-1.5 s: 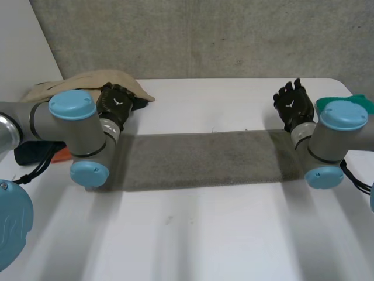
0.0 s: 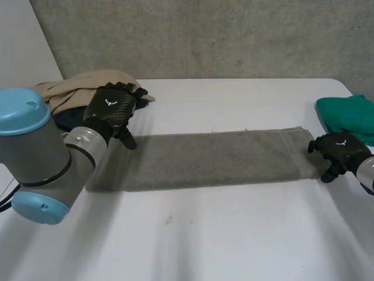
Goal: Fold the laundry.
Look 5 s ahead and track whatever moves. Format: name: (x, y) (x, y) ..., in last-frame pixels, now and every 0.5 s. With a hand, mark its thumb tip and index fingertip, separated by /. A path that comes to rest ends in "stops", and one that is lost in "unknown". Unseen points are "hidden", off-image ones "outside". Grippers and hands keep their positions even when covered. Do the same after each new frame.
grey towel: (208, 160) (207, 164) (206, 169) (208, 172) (202, 175) (195, 180) (195, 180) (190, 181) (188, 180) (190, 171) (275, 93)
left robot hand: (133, 146)/(146, 92) (130, 146)/(143, 90) (126, 146)/(140, 88) (133, 145)/(148, 85) (136, 145)/(153, 83) (150, 138)/(166, 75) (183, 189)/(189, 133) (165, 202)/(177, 150) (177, 173)/(201, 114) (194, 143)/(229, 78) (192, 129)/(226, 60)
right robot hand: (324, 179)/(310, 150) (245, 182)/(233, 159) (165, 184)/(156, 168) (216, 184)/(208, 169) (214, 189)/(206, 175) (211, 169)/(199, 122) (228, 183)/(218, 131) (218, 200)/(206, 151) (202, 200)/(189, 162) (192, 187)/(181, 161) (277, 101)/(272, 80)

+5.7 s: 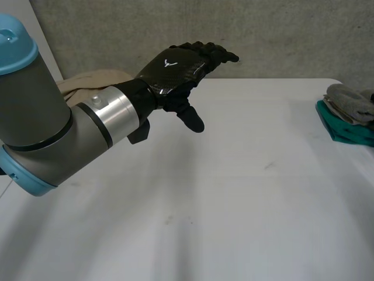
tan shorts: (79, 98) (79, 98) (79, 98) (85, 87) (137, 123) (185, 167) (191, 173) (202, 171) (257, 159) (259, 153) (259, 153)
left robot hand: (200, 129)/(237, 59) (138, 104)/(158, 41) (75, 80)/(79, 23) (86, 62)/(91, 33) (172, 97)/(181, 84) (180, 136)/(196, 97) (124, 181)/(144, 144) (135, 192)/(148, 176) (203, 208)/(218, 186) (176, 174)/(191, 139) (169, 190)/(185, 166)
right robot hand: (371, 125)/(372, 98) (320, 132)/(309, 90) (268, 139)/(246, 82) (273, 174)/(248, 120) (290, 181)/(271, 126) (293, 179)/(274, 122) (257, 239)/(235, 190) (264, 201)/(248, 174) (307, 116)/(296, 88) (331, 151)/(314, 103) (321, 214)/(302, 176)

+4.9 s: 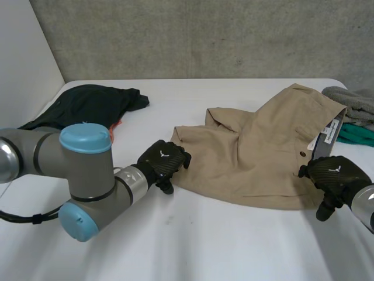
tan shorts: (259, 153) (259, 150) (259, 146) (259, 142) (238, 114) (217, 85) (190, 64) (195, 129) (200, 172) (202, 183) (203, 185)
left robot hand: (169, 192)/(186, 166) (167, 183)/(179, 166) (167, 187)/(181, 163) (169, 176)/(179, 159) outside outside (117, 50)/(122, 38) (117, 169)/(127, 152) (127, 192)/(143, 170) (132, 200)/(151, 176) (121, 185)/(143, 150)
right robot hand: (321, 218)/(300, 174) (320, 201)/(306, 181) (325, 188)/(310, 164) (327, 177)/(313, 155) (316, 107)/(306, 87) (304, 36)/(299, 19) (280, 48)/(274, 26) (276, 157)/(259, 134) (288, 189)/(268, 165) (292, 191)/(272, 166) (297, 210)/(274, 184)

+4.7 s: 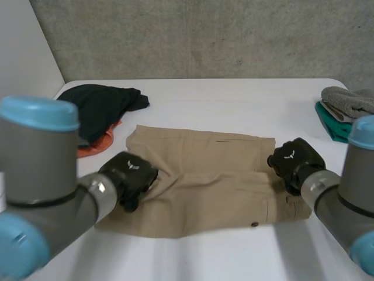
tan shorts: (202, 181) (203, 187) (203, 187) (202, 187) (202, 179) (202, 160) (202, 151) (204, 158) (206, 162) (195, 169) (193, 175)
left robot hand: (131, 208)/(151, 184) (115, 170)/(138, 126) (113, 177)/(135, 137) (111, 184)/(133, 147) (117, 175)/(134, 144) (132, 142)/(142, 121) (142, 130)/(150, 107) (143, 150)/(159, 107) (138, 149)/(156, 98) (153, 141)/(168, 84) (170, 139)/(188, 81)
right robot hand: (291, 191)/(271, 164) (300, 222)/(276, 197) (300, 225)/(274, 198) (299, 228)/(273, 200) (293, 210)/(269, 183) (278, 162)/(263, 140) (274, 143)/(264, 122) (287, 165)/(277, 143) (219, 178)/(209, 158) (196, 166)/(183, 123) (221, 167)/(203, 110)

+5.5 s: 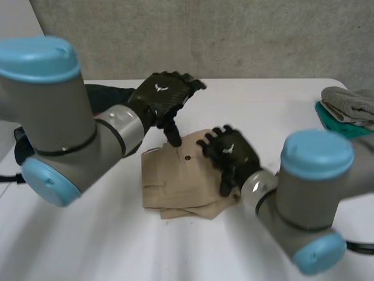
grey towel: (353, 107) (353, 107) (353, 107) (353, 108) (353, 111) (352, 115) stops
tan shorts: (191, 176) (189, 163) (191, 160) (246, 138) (336, 100) (354, 97) stops
dark navy shorts: (78, 121) (78, 121) (78, 121) (78, 121) (78, 121) (78, 121) (78, 121) (89, 114) (107, 102) (164, 134) (180, 151)
left robot hand: (177, 145)/(205, 87) (184, 148)/(220, 90) (186, 151)/(225, 93) (186, 147)/(225, 88) (186, 140)/(227, 78) (192, 138)/(234, 72) (139, 90)/(149, 28) (117, 58)/(112, 15) (144, 58)/(148, 41) (215, 111)/(237, 79) (178, 142)/(203, 104)
right robot hand: (224, 193)/(198, 142) (215, 168)/(199, 131) (220, 164)/(205, 132) outside outside outside (295, 78)/(277, 9) (292, 107)/(273, 44) (288, 156)/(265, 101) (308, 159)/(297, 103) (289, 179)/(274, 128)

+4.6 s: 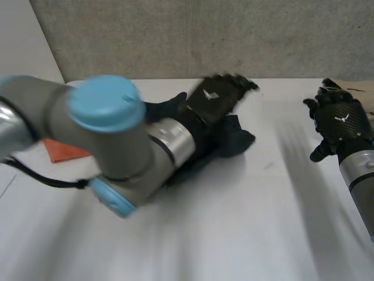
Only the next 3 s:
dark navy shorts: (177, 142) (180, 154) (183, 163) (183, 163) (183, 162) (185, 159) (213, 140)
left robot hand: (231, 124)/(257, 87) (165, 146)/(190, 108) (112, 167)/(134, 131) (112, 179)/(128, 158) (110, 185)/(129, 149) (105, 187)/(117, 170) (172, 180)/(186, 159)
right robot hand: (313, 157)/(305, 101) (283, 184)/(266, 135) (260, 201)/(238, 161) (264, 190)/(249, 159) (263, 217)/(248, 174) (255, 215)/(243, 193) (289, 102)/(279, 82)

